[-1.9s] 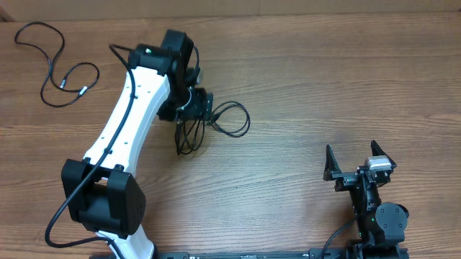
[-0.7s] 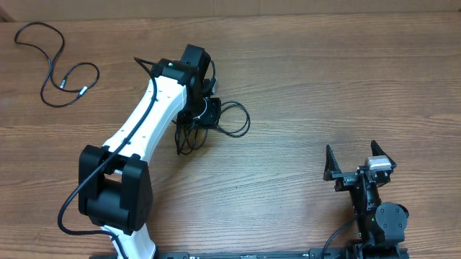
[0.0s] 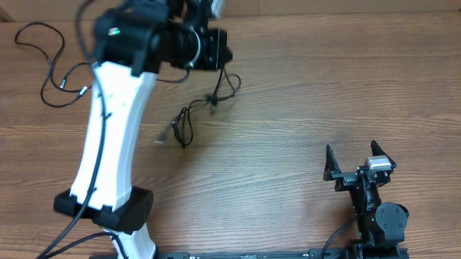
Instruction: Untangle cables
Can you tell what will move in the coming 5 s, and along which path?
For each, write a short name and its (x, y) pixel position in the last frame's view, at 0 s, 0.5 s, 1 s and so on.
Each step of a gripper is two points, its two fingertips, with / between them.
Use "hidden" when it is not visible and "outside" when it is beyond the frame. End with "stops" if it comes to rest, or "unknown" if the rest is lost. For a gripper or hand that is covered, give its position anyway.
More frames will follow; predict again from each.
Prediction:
long black USB cable: (196, 94) (225, 41) (144, 63) (68, 101) (24, 137) (20, 139) (30, 145) (39, 149) (47, 148) (55, 146) (56, 146)
coiled black cable: (205, 110) (212, 119) stops
robot's left gripper: (231, 56)/(232, 56) outside outside outside outside outside outside outside (11, 159)/(11, 159) (26, 175)/(32, 158) (43, 172)/(54, 149)

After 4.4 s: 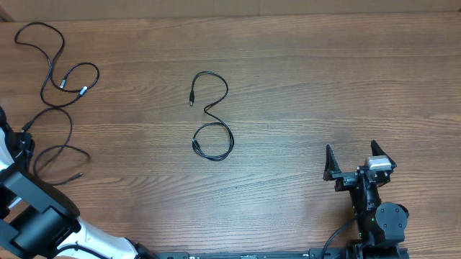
long black USB cable: (55, 146) (56, 146) (57, 146) (58, 146) (58, 146) (61, 156) (51, 151) (52, 148) stops
robot's left gripper: (24, 176)/(27, 162) (43, 168)/(52, 148) (41, 178)/(60, 148) (52, 162)/(73, 140) (56, 161)/(77, 144) (65, 153)/(66, 153) (45, 138)/(45, 137) (38, 141)/(45, 129) (33, 173)/(47, 150) (30, 199)/(42, 171) (48, 192)/(53, 178)

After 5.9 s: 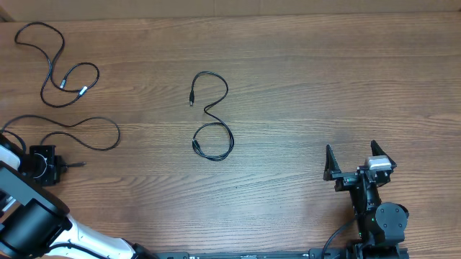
coiled black cable: (212, 119) (212, 119) (212, 119) (212, 119) (212, 119) (212, 121) (212, 128) (210, 136) stops
robot's left gripper: (65, 165)/(65, 165) (42, 156)/(43, 128) (76, 115)/(84, 89) (151, 97)/(179, 90) (200, 106)/(233, 107) (193, 105)/(222, 105) (204, 115)/(211, 115) (204, 131)/(204, 131) (193, 139)/(224, 128) (195, 138)/(228, 128) (183, 130)/(215, 115)

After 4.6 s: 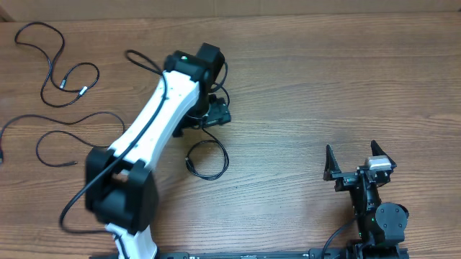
coiled black cable: (209, 137) (209, 137) (209, 137) (209, 138) (207, 141) (207, 124) (199, 91) (175, 75) (132, 82) (89, 121) (52, 174)
robot's left gripper: (185, 136)/(220, 125) (186, 132)/(218, 118) (200, 139)/(215, 132) (207, 136)/(214, 133) (206, 144)/(206, 144) (205, 112)/(205, 112) (189, 88)/(189, 88) (165, 54)/(165, 54) (125, 46)/(125, 46) (74, 85)/(75, 85) (6, 152)/(6, 152)

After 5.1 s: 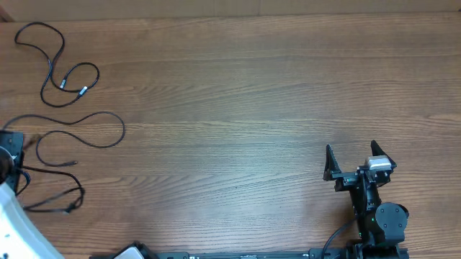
coiled black cable: (45, 186) (31, 199) (24, 201) (24, 194) (38, 192) (47, 194) (54, 188) (51, 199) (52, 197) (55, 195) (55, 194)
robot's left gripper: (6, 162)/(6, 162) outside outside outside (20, 199)/(20, 199) (37, 202)/(37, 202) (50, 187)/(50, 186) (32, 211)/(34, 207) (36, 204)/(41, 189) (45, 194)/(50, 178) (55, 192)/(59, 182)

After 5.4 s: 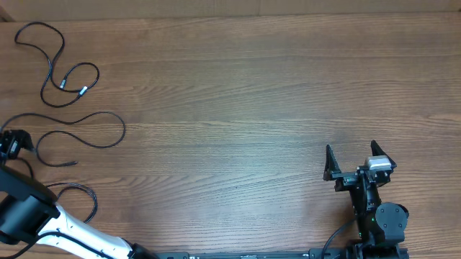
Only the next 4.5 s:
robot's left gripper: (22, 187)/(35, 152) (41, 159)/(57, 126) (48, 169)/(61, 146) (58, 168)/(67, 151) (62, 150)/(65, 144) (60, 164)/(71, 135) (50, 143)/(59, 106) (80, 111)/(108, 83) (142, 145)/(185, 148) (134, 199)/(177, 207)

